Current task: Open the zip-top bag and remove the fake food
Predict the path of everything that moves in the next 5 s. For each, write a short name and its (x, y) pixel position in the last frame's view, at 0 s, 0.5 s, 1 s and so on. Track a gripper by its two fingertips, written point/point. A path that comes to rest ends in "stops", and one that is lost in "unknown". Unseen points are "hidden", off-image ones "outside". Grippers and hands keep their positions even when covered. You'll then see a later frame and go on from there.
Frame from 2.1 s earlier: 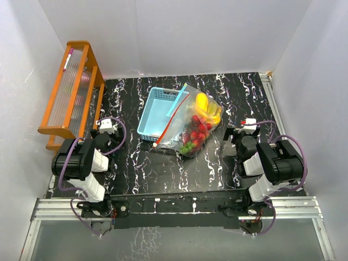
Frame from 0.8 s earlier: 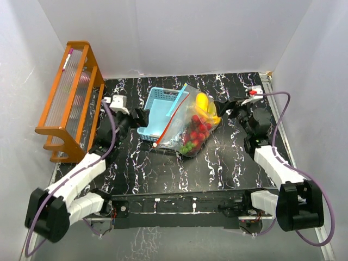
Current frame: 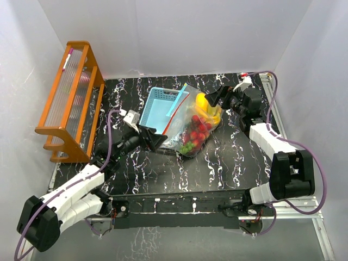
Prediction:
red-zip bag of red and green fake fruit: (184, 129) (187, 129) (192, 130) (190, 134) (184, 138) (184, 135) (185, 129) (186, 125) stops
light blue plastic basket: (163, 115) (163, 115) (163, 115) (162, 115) (162, 114) (161, 112) (159, 109) stops
robot's left gripper: (157, 130)/(167, 136) (166, 140)/(167, 141) (175, 126)/(175, 126) (173, 124)/(173, 124) (170, 122)/(170, 122) (170, 119)/(172, 121) (163, 115)/(170, 121) (167, 109)/(174, 115) (173, 111)/(176, 114) stops
robot's right gripper: (206, 95)/(220, 96) (206, 91)/(217, 90) (179, 98)/(189, 87) (174, 110)/(182, 94) (175, 118)/(177, 109) (176, 117)/(176, 116) (183, 105)/(184, 105) stops

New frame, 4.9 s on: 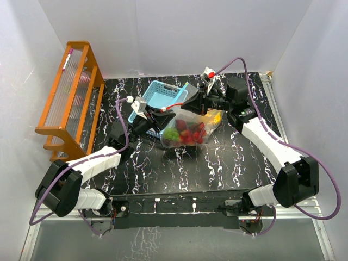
red-zip bag of red and green fake fruit: (187, 125) (186, 125) (187, 125) (187, 129) (187, 134) (185, 136) (184, 138) stops
robot's left gripper: (174, 112)/(175, 113) (174, 113)/(175, 114) (175, 115)/(175, 115) (176, 117)/(176, 117) (175, 123)/(175, 123) (176, 124)/(176, 124) (176, 125)/(176, 125) (176, 125)/(176, 125) (176, 125)/(176, 125) (175, 125)/(175, 125) (173, 123)/(173, 123)
robot's right gripper: (181, 105)/(182, 105) (181, 104)/(181, 104) (181, 105)/(181, 104) (182, 109)/(182, 109) (182, 118)/(183, 114) (175, 115)/(175, 110) (166, 116)/(166, 113) stops

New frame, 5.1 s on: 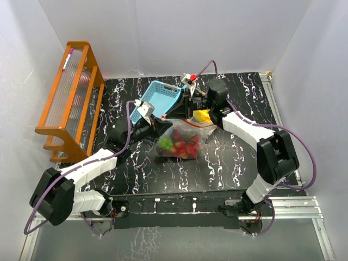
red-zip bag of red and green fake fruit: (182, 137) (178, 135) (174, 134) (170, 132) (168, 129) (168, 129) (169, 130) stops
robot's left gripper: (172, 123)/(172, 123) (168, 119)/(168, 119) (163, 118)/(163, 118) (159, 111)/(159, 111) (153, 105)/(153, 105) (151, 103)/(151, 103) (160, 109)/(160, 109) (162, 111)/(162, 111) stops
robot's right gripper: (166, 115)/(166, 114) (172, 114)/(172, 114) (178, 115)/(178, 114) (185, 115)/(185, 114) (193, 116)/(194, 115) (200, 120)/(201, 120) (194, 118)/(197, 114) (182, 115)/(183, 112) (180, 115)/(182, 113) (180, 115)/(182, 112) (178, 116)/(184, 110)

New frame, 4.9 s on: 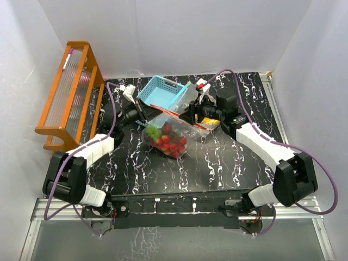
red-zip bag of red and green fake fruit: (171, 130) (171, 130) (177, 129) (185, 121) (193, 110) (203, 103) (219, 94) (225, 95) (204, 99) (217, 102) (213, 106)
blue-zip bag of yellow fake fruit: (198, 110) (197, 109) (197, 109) (198, 108) (202, 107) (210, 106) (237, 105) (250, 107) stops
light blue plastic basket: (159, 103) (159, 103) (159, 103) (159, 103) (159, 103) (159, 103) (159, 103) (159, 103) (157, 103) (154, 103) (141, 105)
robot's left gripper: (163, 111)/(163, 111) (163, 111)/(163, 111) (160, 111)/(165, 111) (155, 107)/(163, 107) (153, 109)/(161, 106) (152, 111)/(161, 108) (150, 116)/(161, 112) (153, 102)/(167, 102) (164, 115)/(176, 118) (166, 118)/(167, 118) (158, 117)/(158, 117)
robot's right gripper: (179, 116)/(184, 110) (177, 118)/(180, 113) (179, 111)/(179, 111) (188, 96)/(188, 96) (199, 83)/(199, 83) (221, 78)/(222, 78) (240, 74)/(241, 74) (227, 71)/(228, 72) (219, 76)/(220, 76) (225, 79)/(226, 79) (222, 83)/(223, 83)

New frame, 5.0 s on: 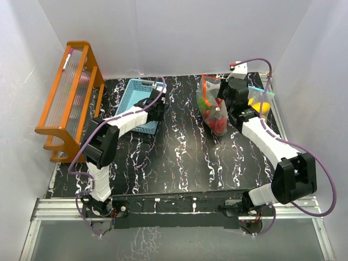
red-zip bag of red and green fake fruit: (213, 106) (213, 108) (207, 113) (188, 122) (181, 124) (181, 124) (186, 124) (186, 126) (186, 129) stops
light blue plastic basket: (140, 105) (124, 105) stops
robot's left gripper: (157, 117)/(158, 117) (141, 113)/(148, 112) (149, 105)/(161, 104) (159, 122)/(167, 120) (161, 130)/(173, 125) (168, 125)/(170, 124) (175, 123)/(176, 122) (188, 120)/(190, 120) (167, 137)/(179, 135) (167, 131)/(170, 130) (175, 130)/(176, 129)
robot's right gripper: (222, 83)/(223, 83) (220, 86)/(220, 86) (204, 95)/(204, 95) (177, 111)/(178, 111) (168, 111)/(169, 111) (176, 108)/(176, 108) (185, 106)/(185, 106) (197, 92)/(197, 92) (180, 115)/(181, 115) (179, 116)/(180, 116) (180, 118)/(180, 118)

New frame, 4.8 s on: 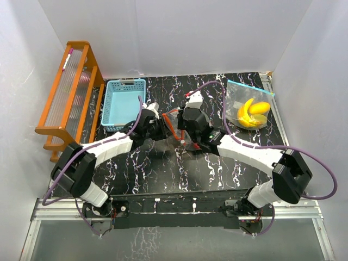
red-zip bag of red and green fake fruit: (186, 129) (189, 132) (190, 134) (190, 135) (192, 137) (192, 139) (184, 143) (176, 147) (171, 150) (170, 153) (168, 156)
robot's left gripper: (171, 134)/(172, 134) (177, 127)/(178, 127) (186, 130)/(187, 130) (187, 133)/(195, 133) (190, 138)/(202, 139) (194, 144)/(196, 144) (183, 136)/(185, 136) (174, 137)/(176, 138) (168, 143)/(178, 144) (160, 151)/(172, 153) (152, 161)/(164, 163)
robot's right gripper: (179, 115)/(179, 115) (181, 120)/(181, 120) (179, 122)/(179, 122) (178, 122)/(179, 122) (180, 123)/(181, 122) (179, 123)/(180, 123) (186, 122)/(187, 122) (184, 127)/(188, 126) (178, 127)/(188, 123) (177, 140)/(190, 136) (174, 152)/(184, 149)

